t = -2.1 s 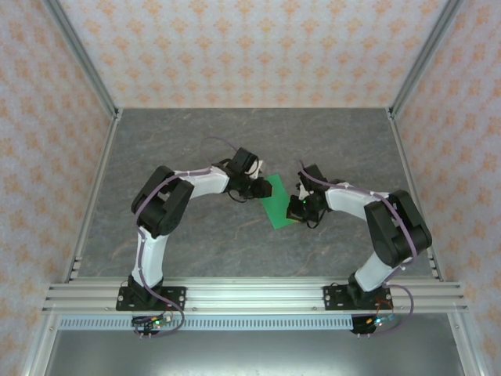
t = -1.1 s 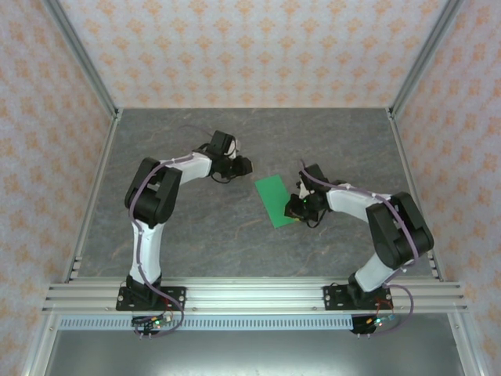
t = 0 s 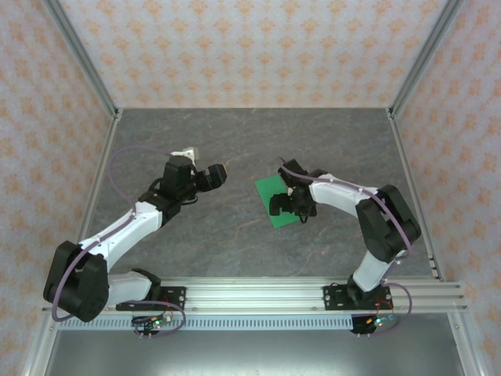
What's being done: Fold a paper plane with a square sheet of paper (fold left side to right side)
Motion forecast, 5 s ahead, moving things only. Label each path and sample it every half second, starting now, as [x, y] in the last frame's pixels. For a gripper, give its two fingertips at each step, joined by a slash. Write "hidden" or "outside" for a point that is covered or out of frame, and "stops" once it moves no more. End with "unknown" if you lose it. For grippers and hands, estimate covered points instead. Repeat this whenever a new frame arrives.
robot's left gripper: [201, 176]/[222, 170] [199, 178]/[220, 172] [199, 177]/[221, 172] [237, 184]/[253, 182] [259, 187]/[272, 185] [259, 187]/[271, 186] [259, 187]/[271, 185] [252, 182]/[267, 181] [252, 192]/[268, 200] [270, 214]/[286, 227] [270, 213]/[285, 226]
robot's right gripper: [276, 213]/[302, 213] [270, 217]/[295, 217] [261, 219]/[286, 220] [264, 206]/[288, 209] [278, 203]/[300, 210] [276, 203]/[290, 209] [273, 205]/[283, 210] [273, 202]/[280, 207] [271, 187]/[276, 191] stops

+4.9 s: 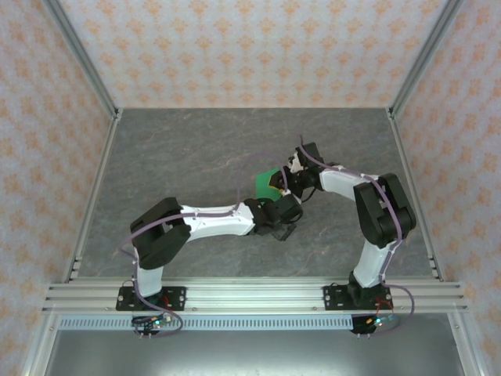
robot's left gripper: [271, 214]/[286, 227] [274, 213]/[280, 218] [277, 216]/[277, 216] [275, 218]/[275, 218] [274, 214]/[274, 214] [268, 213]/[269, 213] [265, 210]/[265, 210] [262, 206]/[262, 206] stops
robot's right gripper: [270, 186]/[275, 190] [270, 186]/[275, 190] [268, 182]/[277, 188] [283, 155]/[297, 164] [301, 197]/[303, 198] [286, 214]/[286, 214] [284, 220]/[284, 220] stops

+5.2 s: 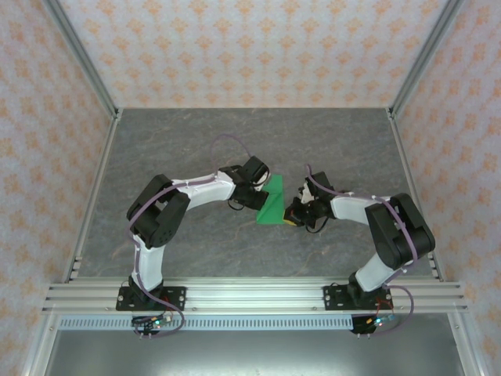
robot's right gripper: [285, 220]/[285, 220] [285, 220]/[285, 220] [285, 220]/[285, 220] [285, 220]/[285, 220] [285, 220]/[285, 220] [284, 207]/[284, 207] [268, 193]/[268, 193] [268, 196]/[268, 196] [271, 201]/[271, 201] stops

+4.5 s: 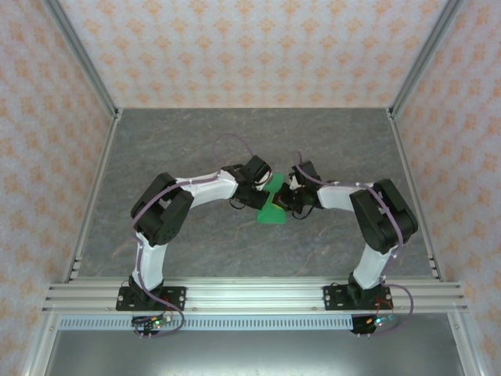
robot's left gripper: [259, 203]/[260, 203] [254, 200]/[260, 203] [259, 203]/[265, 205] [267, 210]/[272, 211] [263, 218]/[267, 219] [262, 220]/[265, 221] [257, 225]/[259, 225] [259, 214]/[261, 214] [260, 218]/[262, 218] stops

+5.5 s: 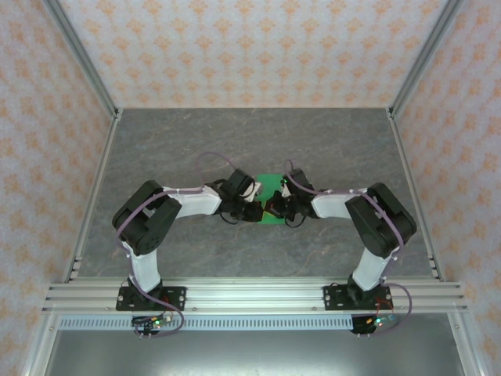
robot's left gripper: [260, 218]/[261, 218] [261, 218]/[262, 218] [261, 218]/[262, 218] [261, 217]/[263, 218] [262, 217]/[263, 217] [262, 215]/[264, 216] [271, 211]/[272, 211] [265, 218]/[267, 218] [253, 219]/[256, 219] [251, 198]/[262, 198] [259, 197]/[261, 196]
robot's right gripper: [265, 211]/[265, 211] [268, 209]/[268, 209] [278, 202]/[278, 202] [292, 190]/[292, 190] [277, 195]/[277, 195] [276, 200]/[276, 200] [276, 200]/[276, 200] [276, 201]/[276, 201] [274, 197]/[276, 198] [278, 179]/[293, 184] [280, 191]/[297, 196]

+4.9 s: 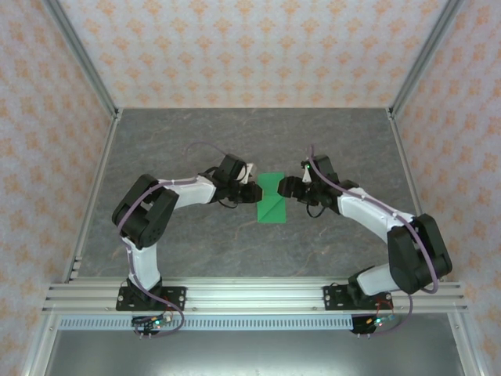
green paper sheet: [272, 198] [271, 198] [277, 173] [284, 142] [282, 121] [274, 117] [272, 121] [266, 136] [260, 151] [255, 170] [251, 186]
robot's left gripper: [258, 197]/[262, 197] [257, 195]/[258, 195] [252, 193]/[258, 193] [227, 160]/[244, 158] [246, 140]/[253, 140] [262, 141]/[266, 141] [262, 140]/[265, 141] [262, 148]/[262, 148] [250, 170]/[250, 170] [244, 194]/[244, 195] [249, 206]/[249, 207]
robot's right gripper: [281, 189]/[297, 194] [273, 193]/[287, 199] [270, 194]/[270, 194] [288, 153]/[288, 153] [285, 124]/[285, 124] [277, 122]/[277, 122] [275, 126]/[275, 126] [276, 133]/[278, 134] [329, 144]/[352, 151] [356, 157]/[390, 170] [357, 163]/[390, 175]

